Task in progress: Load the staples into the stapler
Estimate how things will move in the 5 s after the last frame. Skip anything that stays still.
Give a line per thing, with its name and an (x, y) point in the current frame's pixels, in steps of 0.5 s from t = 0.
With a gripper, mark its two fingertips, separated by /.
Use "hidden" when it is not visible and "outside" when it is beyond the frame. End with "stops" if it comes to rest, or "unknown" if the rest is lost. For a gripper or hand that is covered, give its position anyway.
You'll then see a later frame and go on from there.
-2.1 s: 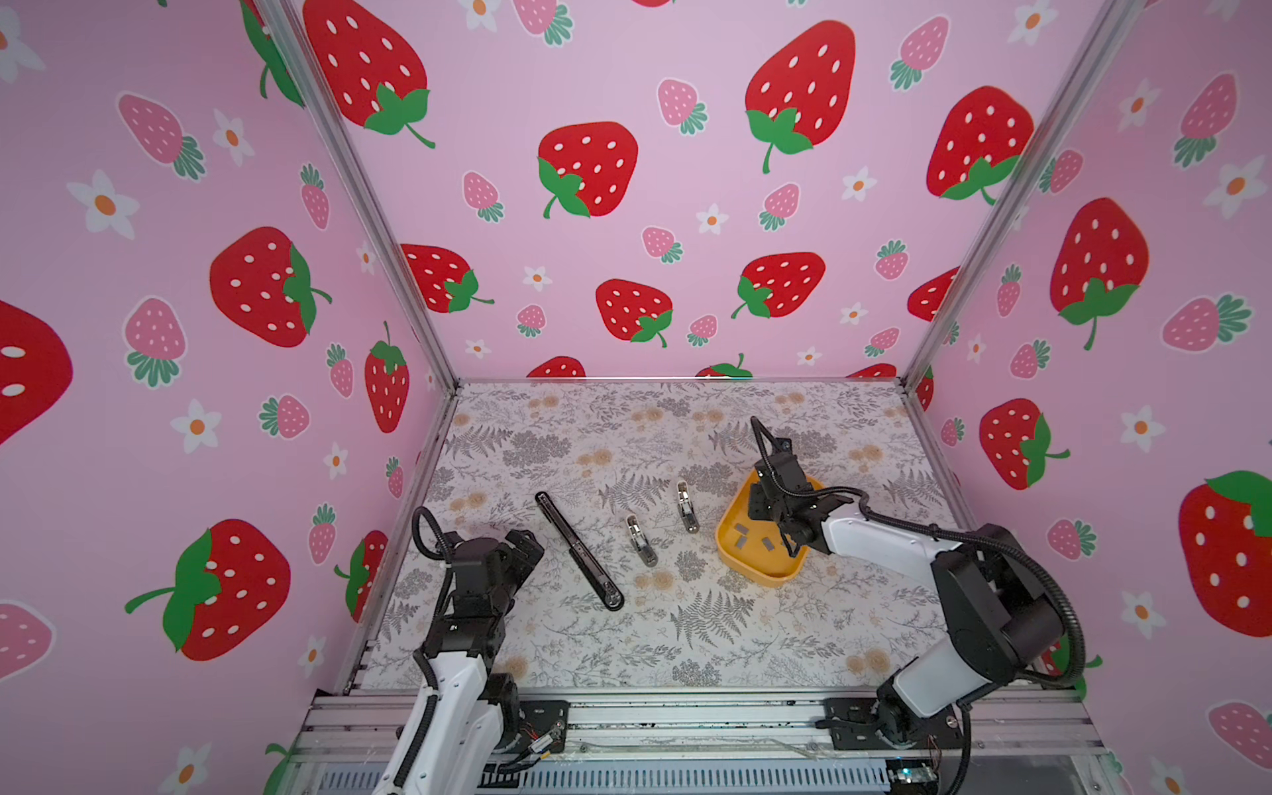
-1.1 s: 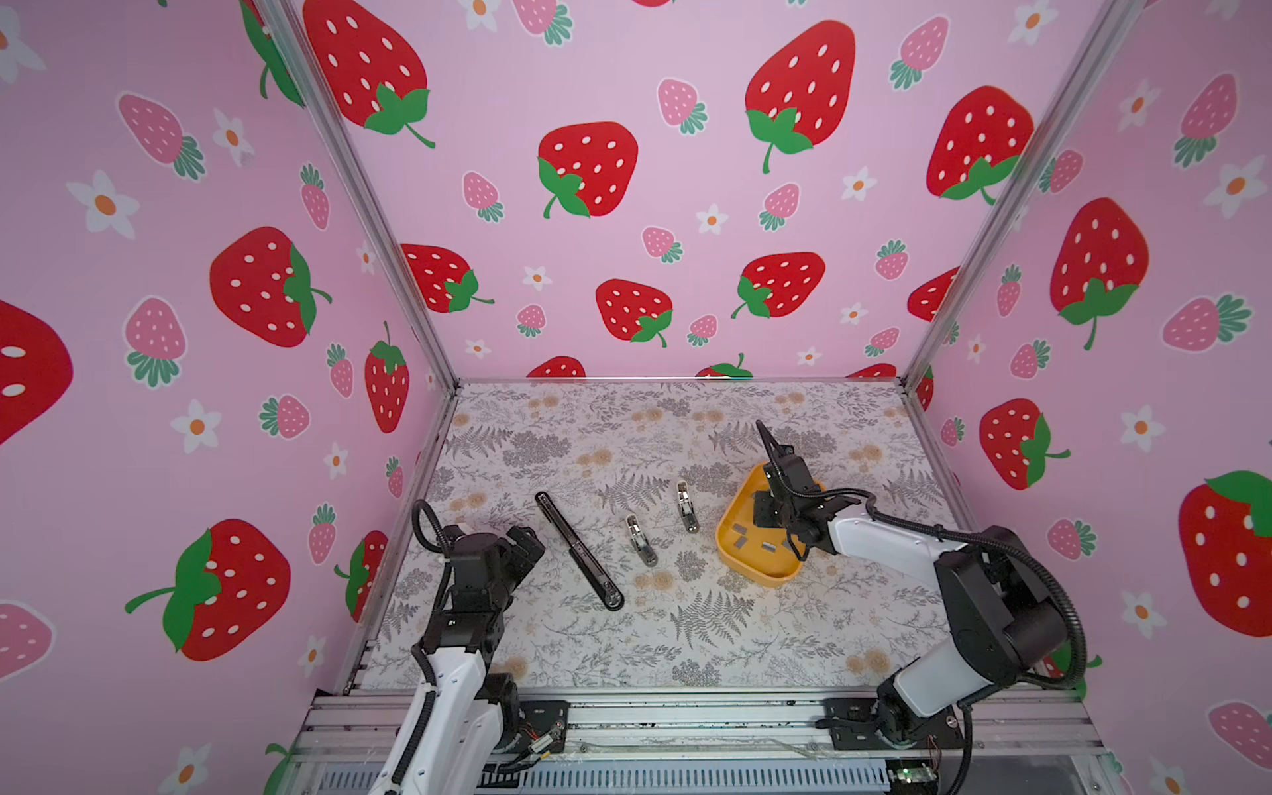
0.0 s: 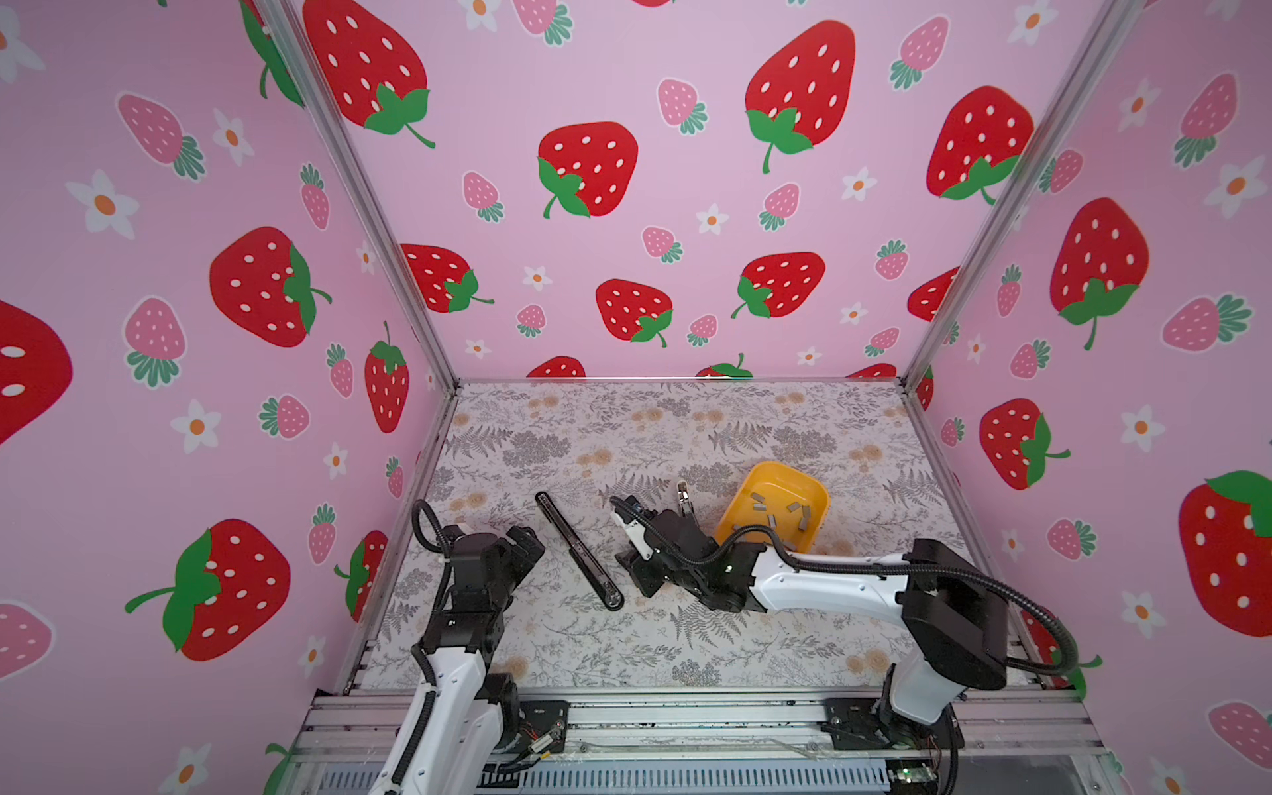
black stapler: (578, 551) (578, 551) (577, 551) (570, 555) (574, 550) (578, 543) (582, 543) (590, 539) (594, 543) (601, 560) (616, 572)
robot's left gripper: (500, 566)/(530, 531) (499, 566)/(529, 531) (499, 566)/(529, 531) (499, 566)/(529, 531) (499, 567)/(529, 531) (499, 567)/(529, 531) (517, 552)/(546, 521) (529, 552)/(558, 518) stops
robot's right gripper: (617, 558)/(631, 546) (589, 578)/(601, 566) (598, 583)/(606, 574) (599, 578)/(605, 573) (598, 572)/(603, 568) (598, 570)/(602, 566) (620, 563)/(634, 551) (625, 568)/(627, 565) (622, 583)/(624, 581) (621, 603)/(628, 596) (632, 594)/(635, 591)

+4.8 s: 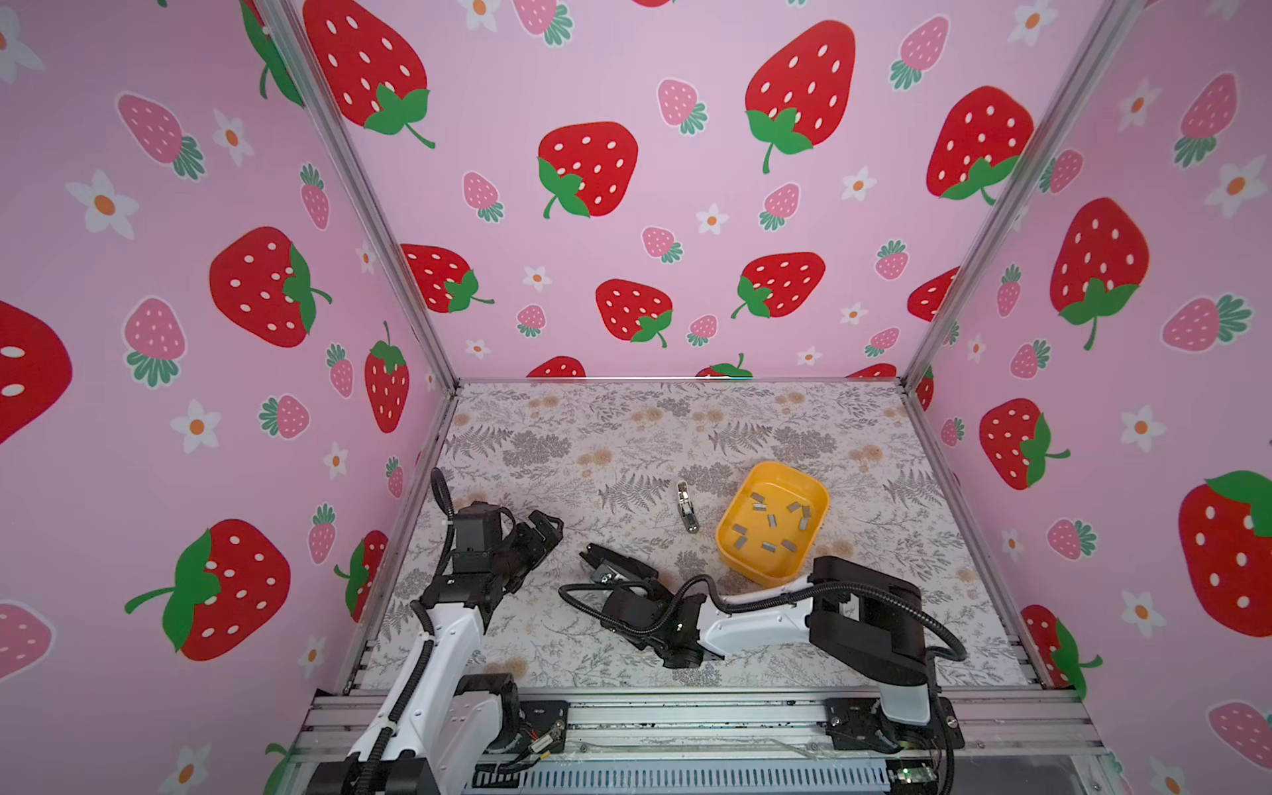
robot's left gripper: (531, 556)/(561, 522) (538, 559)/(568, 527) (531, 530)/(563, 501) (521, 521)/(556, 494) (578, 410)/(611, 437) (664, 525)/(656, 555) (671, 578)/(659, 609) (670, 566)/(661, 596) (664, 555)/(655, 587) (661, 574)/(651, 603) (658, 576)/(649, 598)
robot's right gripper: (629, 598)/(632, 595) (631, 597)/(633, 594) (627, 614)/(630, 604) (615, 652)/(625, 621) (662, 583)/(680, 564) (722, 561)/(741, 549) (738, 558)/(758, 548) stops

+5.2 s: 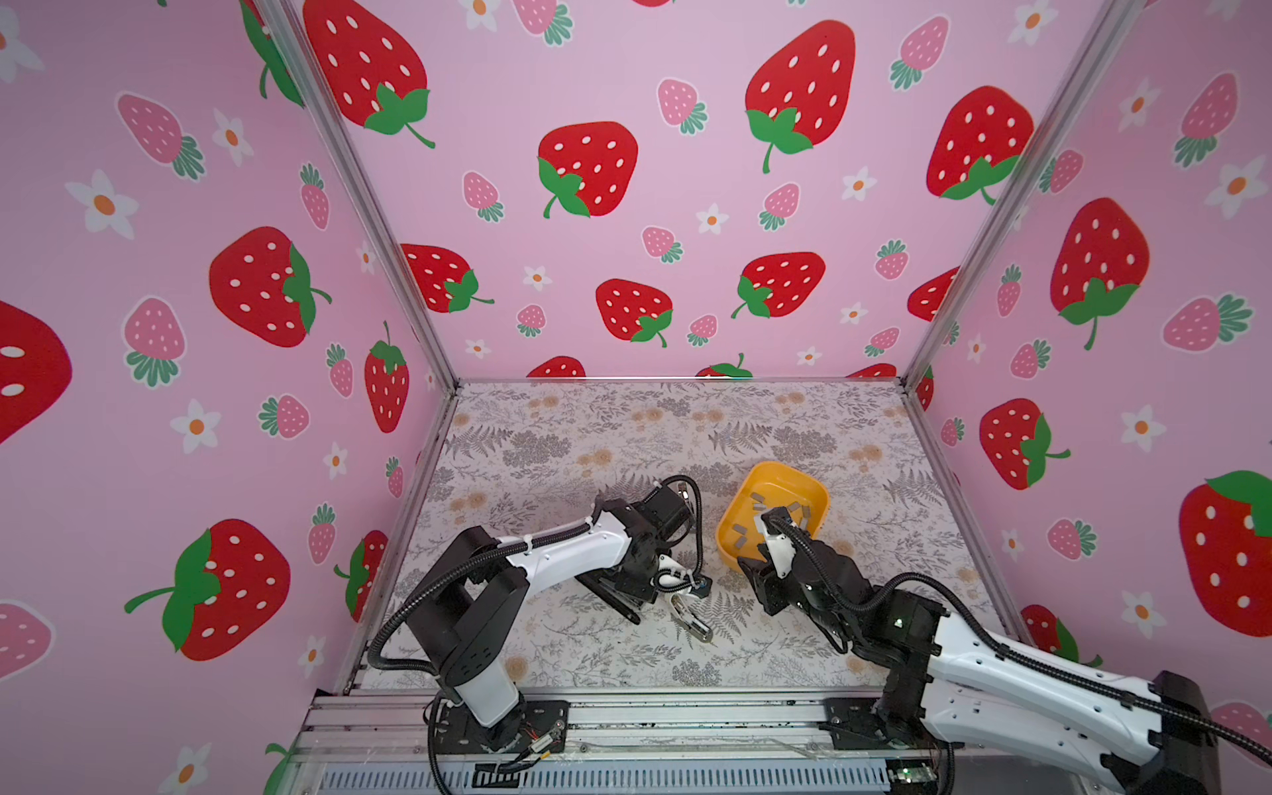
black stapler: (616, 590) (614, 588) (616, 584) (616, 584) (616, 584) (616, 584) (616, 584) (614, 584) (621, 614) (638, 631) (661, 638)
small silver stapler: (690, 618) (690, 618) (690, 618) hidden hidden hidden hidden hidden (702, 586) stops
robot's left gripper: (659, 573)/(649, 597) (655, 580)/(651, 591) (652, 534)/(649, 552) (537, 435)/(577, 448) (540, 456)/(580, 463) (553, 446)/(593, 457) (554, 442)/(595, 454) (574, 408)/(613, 429) (603, 464)/(619, 505) (631, 528)/(631, 579) (645, 559)/(641, 611)
robot's right gripper: (740, 559)/(759, 549) (739, 559)/(759, 550) (739, 558)/(757, 549) (631, 637)/(649, 614) (678, 642)/(693, 629) (671, 629)/(689, 612) (645, 609)/(658, 596) (636, 611)/(646, 598) (646, 619)/(648, 616) (653, 630)/(655, 627) (657, 637)/(659, 634)

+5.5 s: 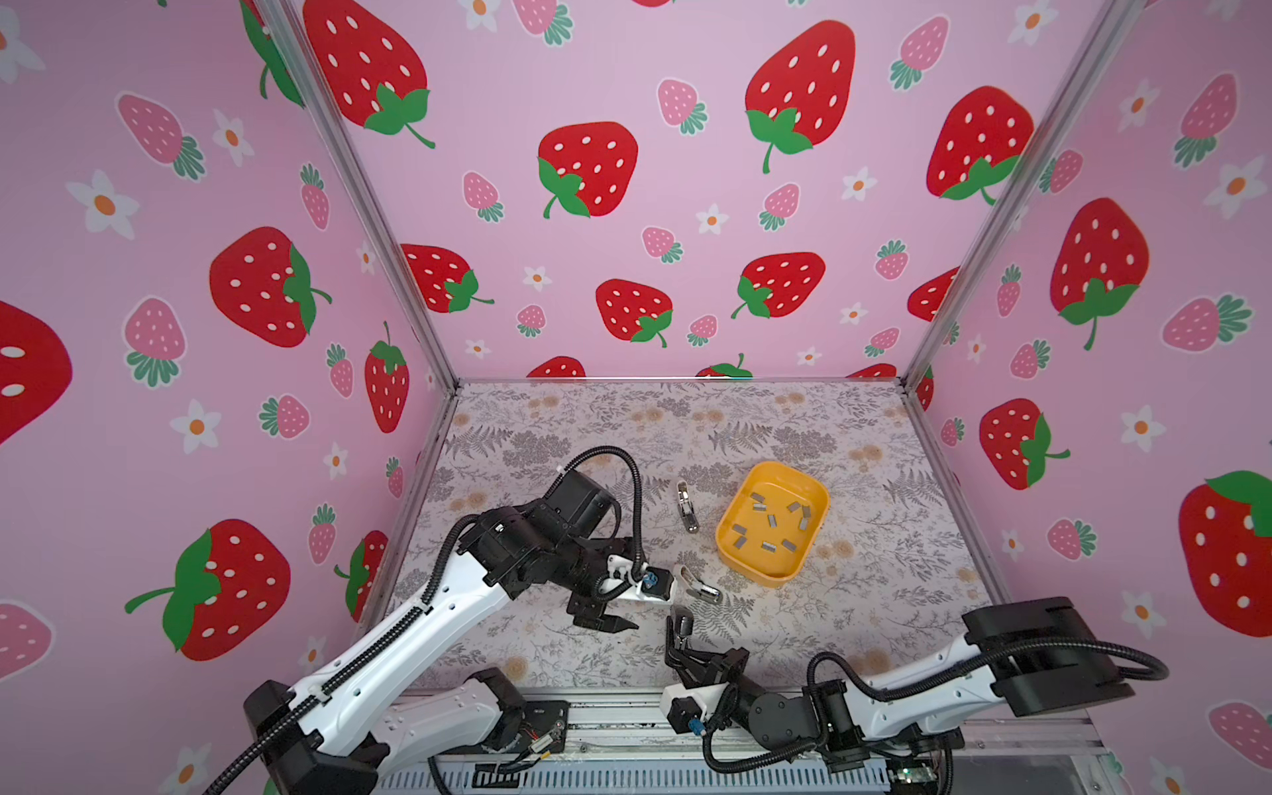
black stapler: (684, 646) (666, 657) (668, 657) (669, 654) (675, 618) (676, 610) (676, 610) (676, 612) (672, 618) (669, 623) (665, 628)
robot's left gripper: (652, 574)/(638, 625) (638, 550)/(628, 598) (644, 552)/(632, 599) (648, 557)/(634, 604) (652, 554)/(637, 600) (666, 583)/(642, 623) (688, 620)/(655, 643) (693, 624)/(669, 635) (693, 623)/(680, 630) (665, 606)/(654, 619) (663, 617)/(652, 629)
robot's right gripper: (672, 654)/(673, 650) (646, 665)/(648, 661) (656, 664)/(658, 660) (658, 691)/(668, 668) (679, 673)/(696, 644) (688, 683)/(704, 652) (740, 602)/(761, 589) (749, 601)/(771, 590) (743, 606)/(764, 596) (696, 637)/(711, 618) (661, 638)/(674, 623)

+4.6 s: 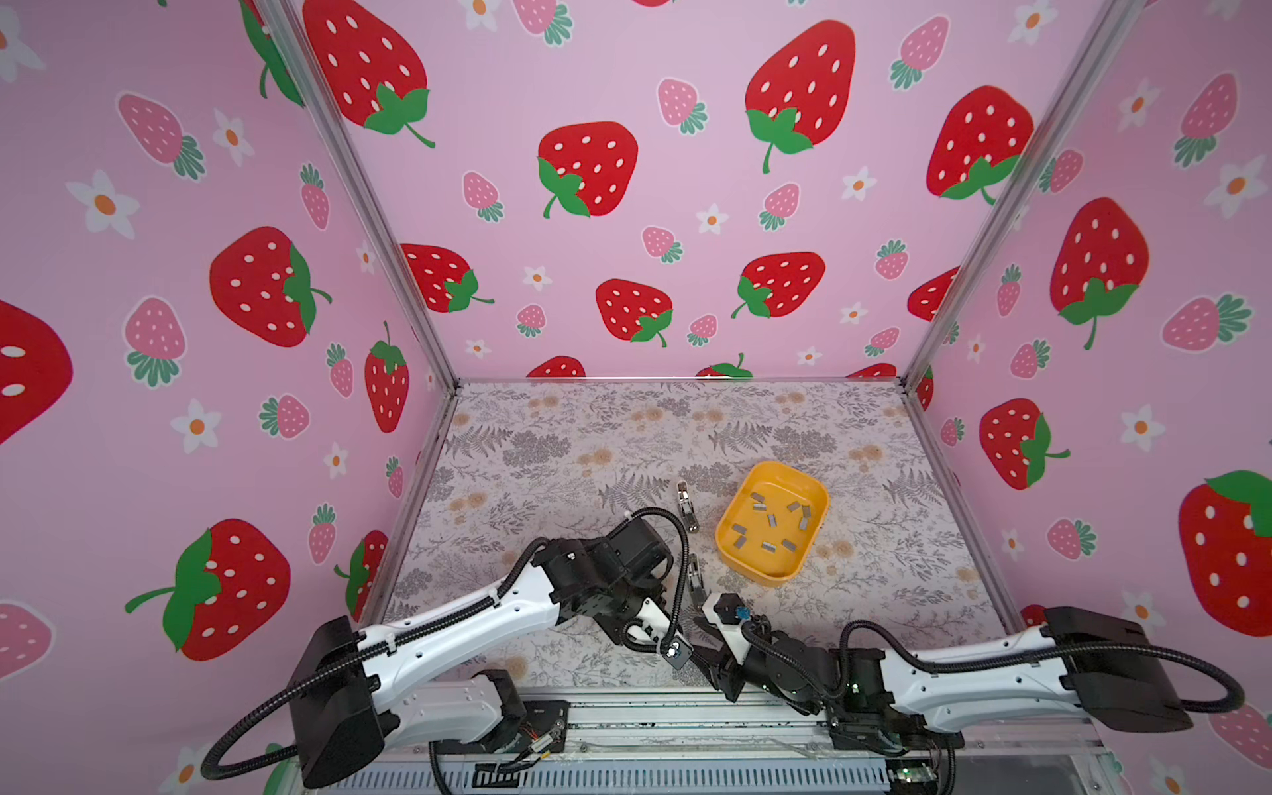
black stapler: (668, 624) (664, 629) (660, 635) (655, 636) (646, 627) (638, 616) (632, 604) (618, 625) (595, 598) (578, 572) (575, 571)
robot's left gripper: (663, 610)/(653, 623) (660, 617)/(650, 630) (648, 617)/(639, 632) (655, 617)/(646, 632) (643, 593)/(638, 609) (624, 561)/(622, 579) (611, 547)/(612, 565) (569, 520)/(580, 545) (494, 427)/(533, 445) (472, 452)/(515, 431) (500, 560)/(538, 530)
robot's right gripper: (682, 643)/(697, 623) (659, 639)/(670, 624) (659, 648)/(664, 640) (653, 646)/(662, 632) (659, 636)/(663, 629) (661, 631)/(665, 624) (664, 633)/(668, 626) (660, 644)/(665, 637) (626, 638)/(632, 632) (585, 625)/(603, 613) (618, 563)/(632, 557)

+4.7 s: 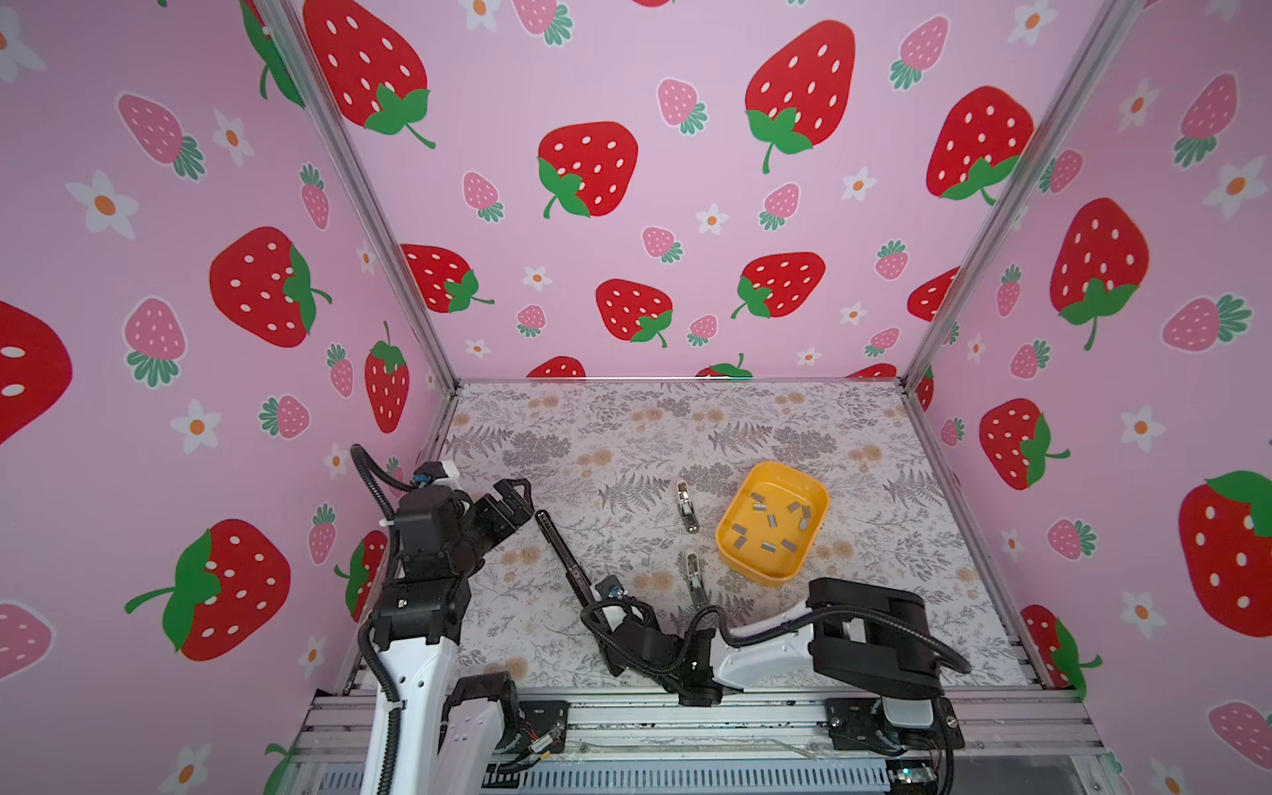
robot's left gripper: (489, 509)/(527, 481) (498, 580)/(537, 550) stops
robot's right gripper: (589, 624)/(608, 610) (641, 553)/(650, 550) (642, 551)/(649, 550) (648, 561)/(651, 560) (644, 562)/(644, 562) (660, 507)/(660, 507) (759, 511)/(766, 512) (710, 511)/(722, 509) (626, 571)/(638, 564) stops

